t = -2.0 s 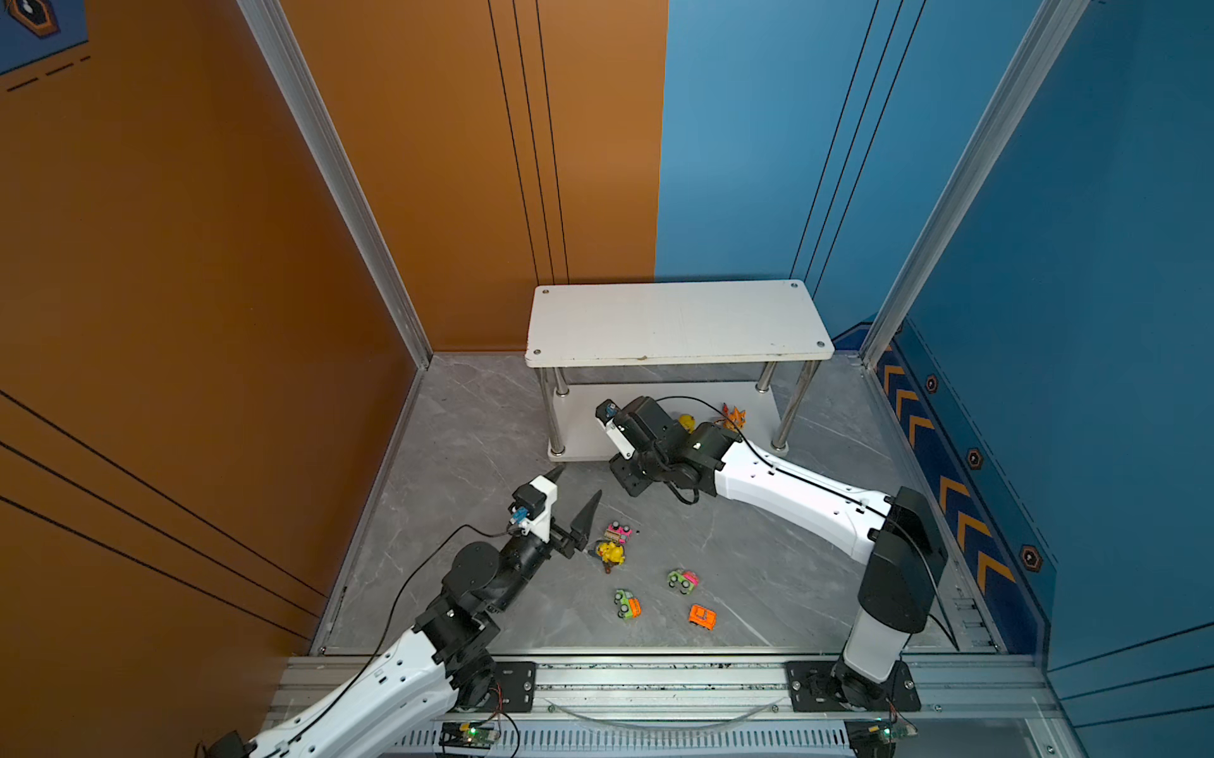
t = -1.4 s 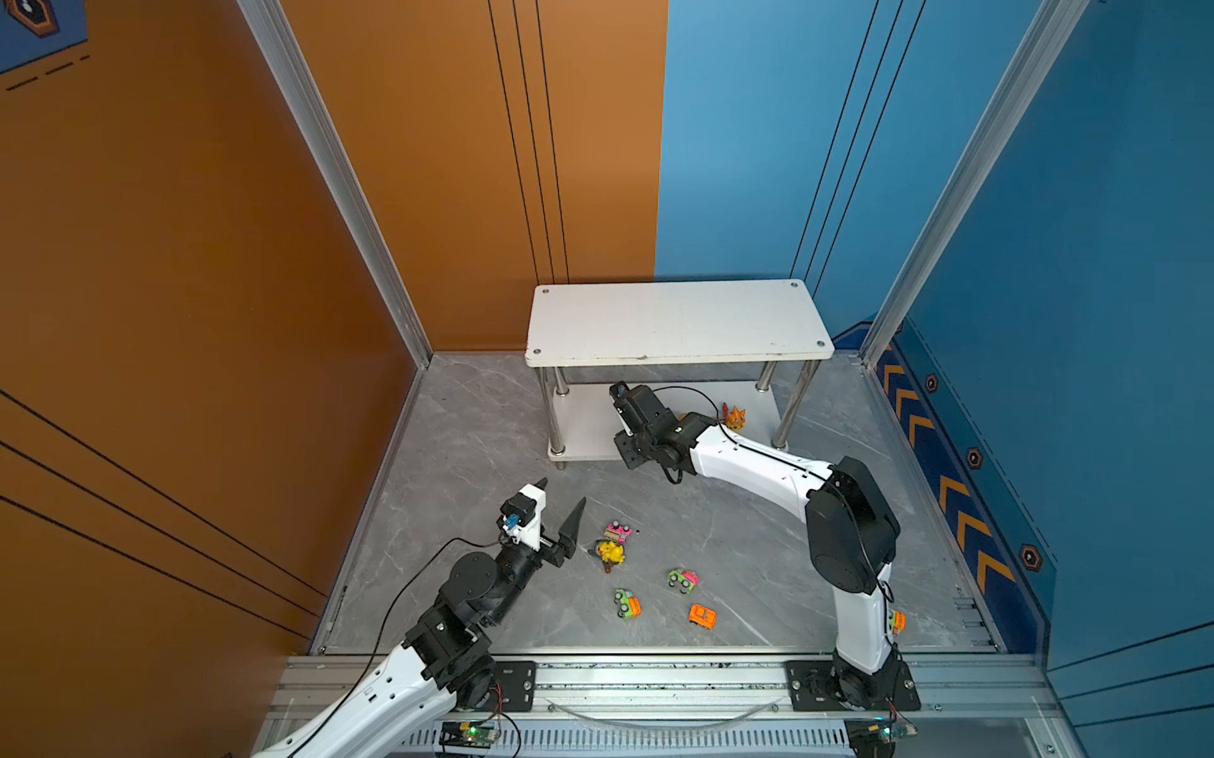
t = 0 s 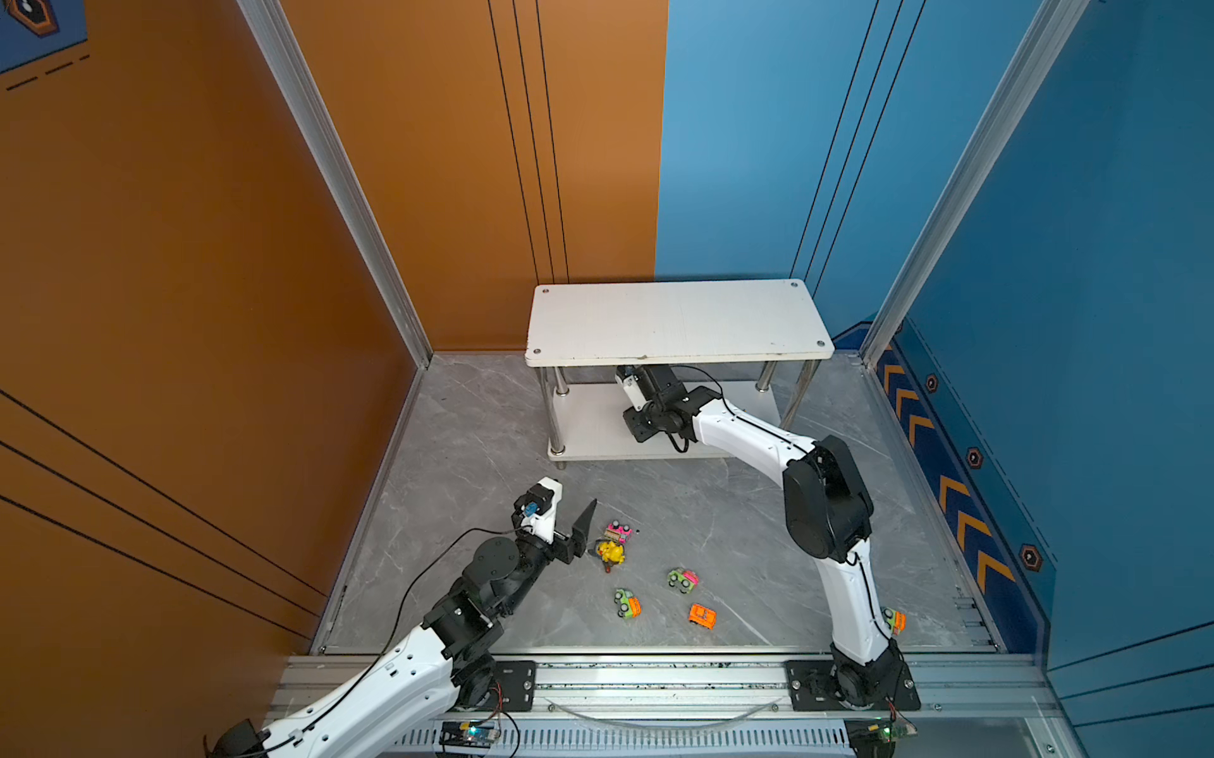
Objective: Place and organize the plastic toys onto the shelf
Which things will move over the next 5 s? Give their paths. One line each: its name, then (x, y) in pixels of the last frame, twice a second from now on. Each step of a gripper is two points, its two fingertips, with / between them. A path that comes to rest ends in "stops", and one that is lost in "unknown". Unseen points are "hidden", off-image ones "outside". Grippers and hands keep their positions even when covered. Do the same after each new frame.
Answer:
robot's left gripper: (558, 483)/(594, 501) (556, 482)/(593, 500) (558, 482)/(595, 500) (559, 482)/(595, 500) (558, 483)/(594, 500) (558, 482)/(593, 500) (558, 482)/(594, 500) (558, 482)/(593, 500) (554, 482)/(590, 500) (553, 495)/(575, 504) (518, 524)/(537, 522)
robot's right gripper: (629, 421)/(643, 412) (628, 425)/(645, 415) (630, 423)/(645, 416) (630, 424)/(645, 418) (627, 426)/(644, 420) (626, 429)/(648, 421) (624, 430)/(648, 421) (621, 426)/(652, 416) (617, 438)/(649, 426) (612, 477)/(641, 461) (616, 550)/(626, 539)

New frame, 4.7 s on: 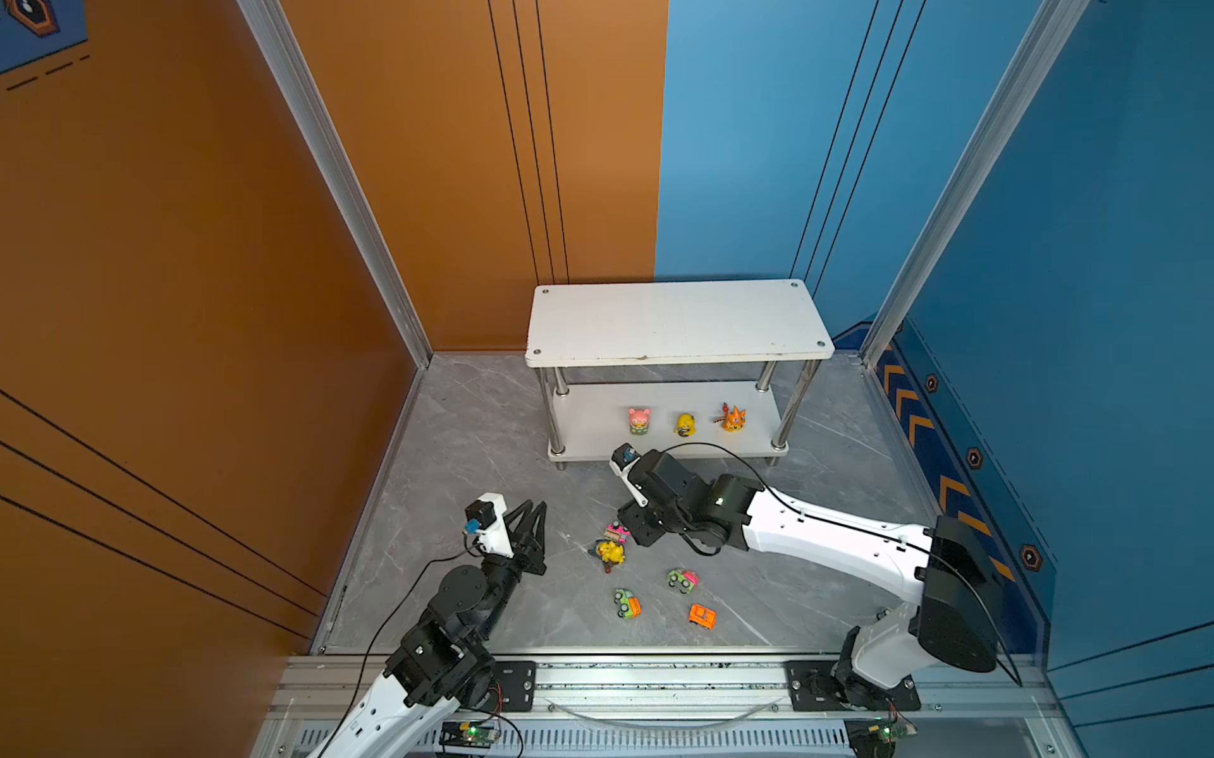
robot's left gripper: (532, 503)/(545, 505) (522, 535)/(542, 529) (544, 566)/(577, 554) (564, 558)/(601, 544) (589, 544)/(608, 538) (584, 549)/(616, 541) (553, 532)/(584, 518) (556, 541)/(594, 525) (561, 533)/(597, 516) (560, 533)/(596, 516) (582, 542)/(615, 528)
robot's right gripper: (620, 518)/(642, 500) (613, 546)/(616, 542) (614, 559)/(617, 556) (627, 578)/(629, 575) (639, 572)/(642, 570) (649, 563)/(652, 561) (597, 540)/(599, 539) (612, 570)/(613, 569) (603, 537)/(604, 536) (603, 546)/(604, 546) (611, 556)/(612, 555)

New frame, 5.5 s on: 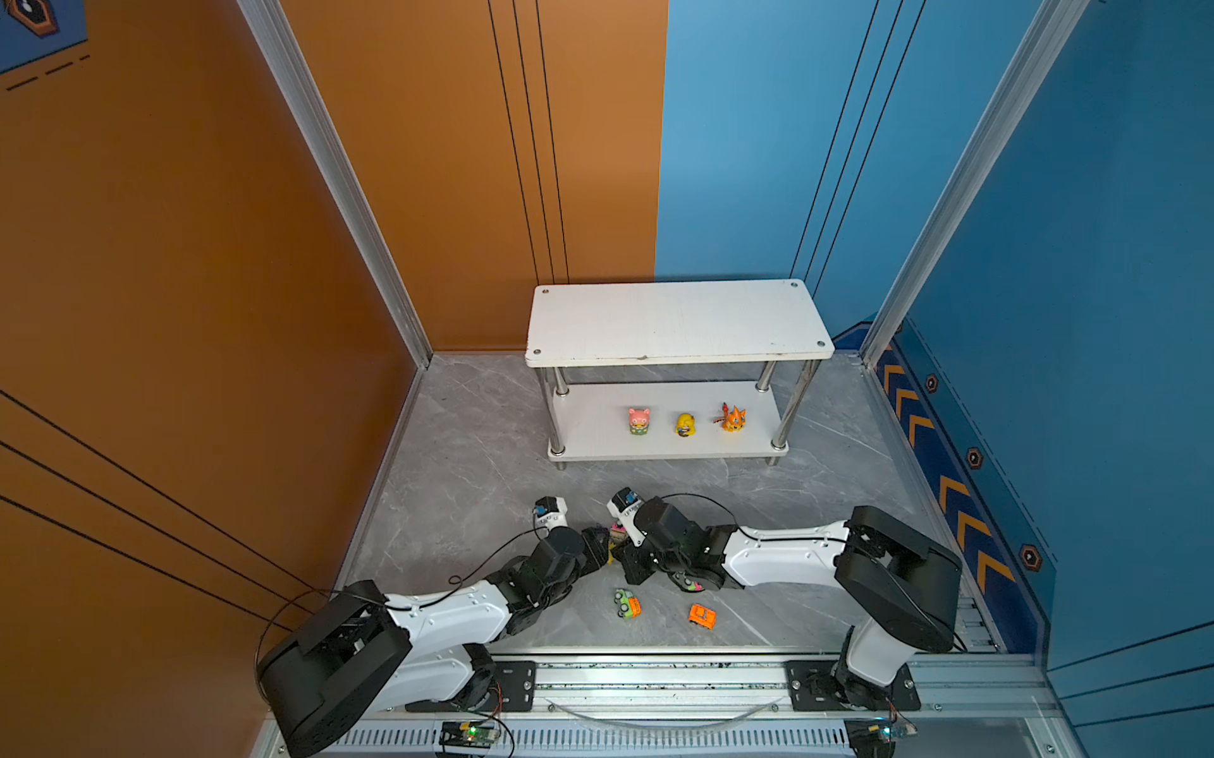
yellow figurine with blue hood: (611, 550) (611, 548) (616, 517) hidden hidden hidden hidden hidden hidden hidden hidden
robot's left gripper: (587, 542)/(608, 533) (596, 538)/(608, 532) (610, 493)/(625, 501) (617, 448)/(627, 463) (615, 434)/(622, 449) (612, 417)/(619, 431) (609, 413)/(615, 428) (605, 410)/(611, 424) (604, 405)/(613, 425) (606, 404)/(616, 426) (612, 390)/(623, 414)
robot's right gripper: (614, 553)/(615, 553) (628, 559)/(629, 558) (656, 516)/(659, 514) (692, 514)/(695, 513) (694, 513)/(696, 512) (690, 521)/(693, 520) (687, 523)/(689, 522) stops

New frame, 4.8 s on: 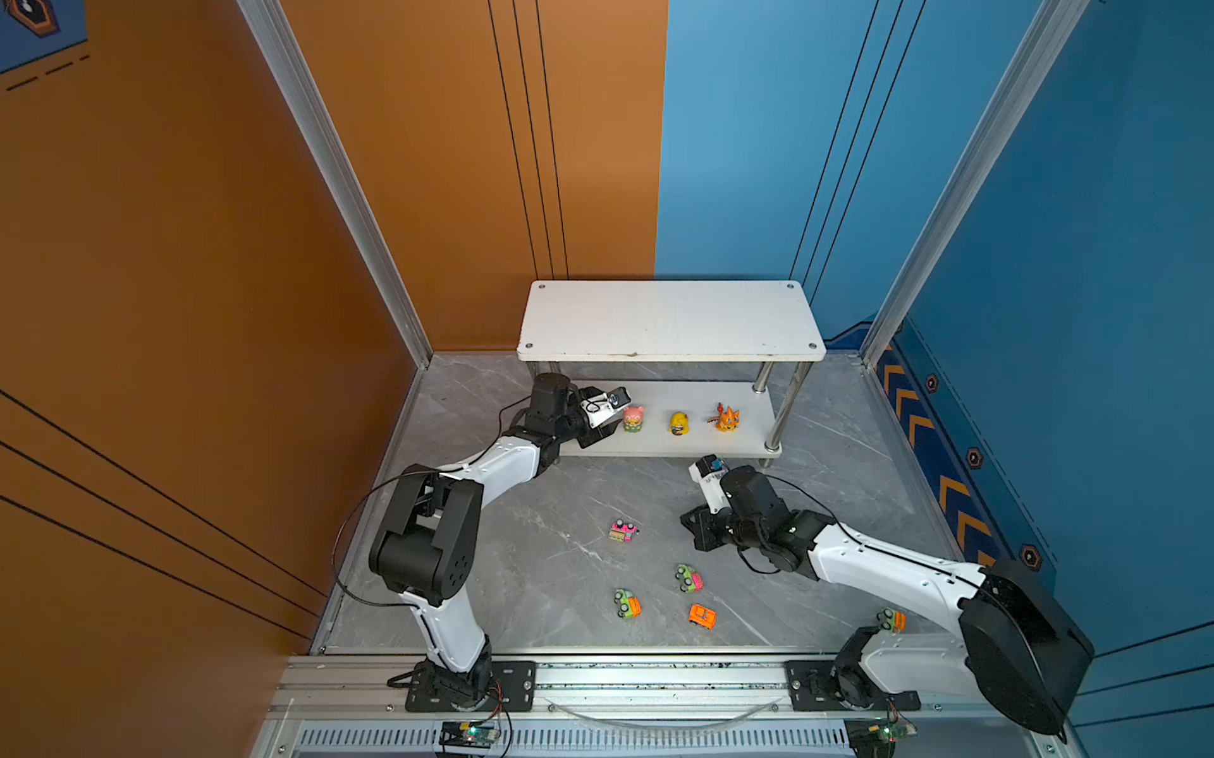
green and pink toy car: (689, 578) (689, 578) (689, 578) (689, 578) (689, 578) (689, 578) hidden (651, 589) stops
robot's left gripper: (610, 396)/(621, 419) (618, 393)/(628, 417) (640, 431)/(648, 456) (629, 516)/(643, 543) (517, 507)/(564, 515) (510, 529)/(544, 521) (524, 523)/(556, 516) (552, 532)/(573, 528) stops
robot's right gripper: (681, 520)/(683, 520) (681, 519)/(683, 519) (681, 521)/(683, 520) (729, 536)/(732, 536) (709, 575)/(738, 567) (675, 580)/(699, 571) (659, 587)/(673, 580) (626, 548)/(631, 543) (623, 525)/(624, 525) (618, 510)/(619, 509) (630, 508)/(631, 508)

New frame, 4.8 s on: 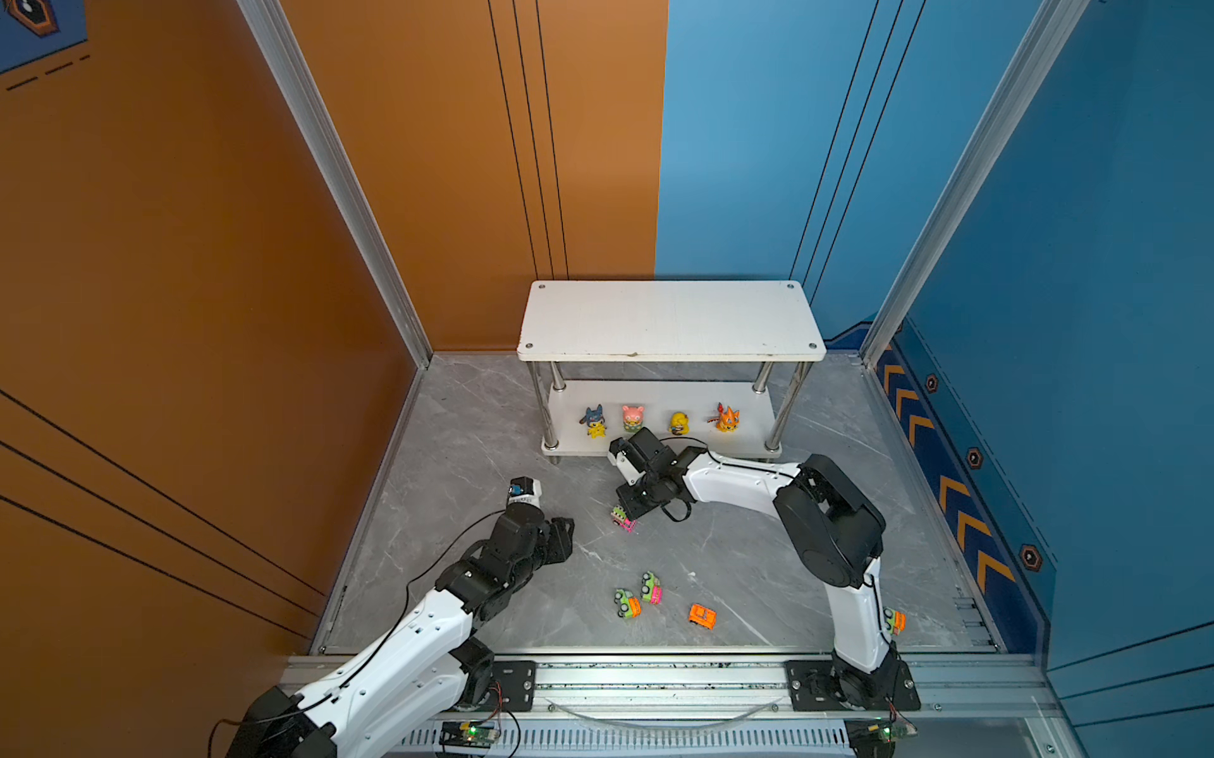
pink toy truck: (624, 517) (624, 517) hidden hidden (753, 345) hidden hidden hidden hidden (778, 328) (778, 328)
robot's left gripper: (550, 527)/(572, 523) (550, 526)/(574, 522) (548, 522)/(573, 518) (547, 522)/(572, 518) (553, 519)/(577, 514) (554, 525)/(577, 519) (565, 533)/(589, 528) (568, 535)/(592, 530) (571, 535)/(596, 532) (584, 557)/(601, 560) (636, 570)/(636, 570)
robot's right gripper: (625, 504)/(626, 504) (622, 517)/(642, 503) (619, 527)/(634, 513) (630, 518)/(638, 512) (726, 390)/(739, 385) (774, 330)/(787, 328) (780, 332)/(792, 331) (774, 332)/(795, 331) (770, 334)/(800, 332) (728, 504)/(739, 498) (688, 597)/(698, 592)

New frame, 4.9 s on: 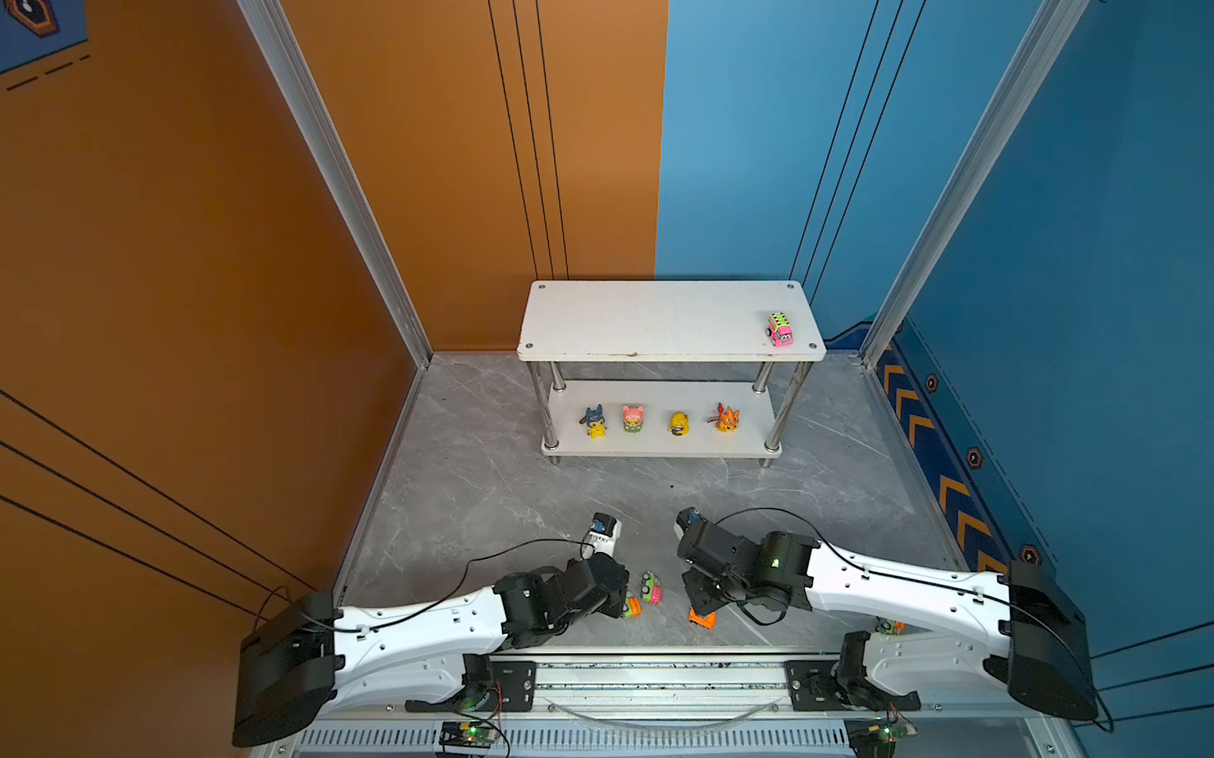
orange toy car: (702, 616) hidden hidden hidden hidden hidden hidden hidden hidden hidden (721, 332)
robot's left gripper: (623, 570)/(623, 570) (638, 566)/(638, 566) (633, 556)/(633, 556) (627, 549)/(628, 549) (614, 540)/(615, 540) (599, 541)/(599, 541) stops
robot's right gripper: (692, 586)/(693, 586) (688, 622)/(713, 605) (697, 623)/(711, 612) (689, 562)/(701, 555) (728, 335)/(746, 332) (725, 327)/(742, 325) (721, 334)/(737, 332) (720, 336)/(735, 334) (713, 338)/(733, 336) (711, 338)/(732, 336) (717, 336)/(742, 333)

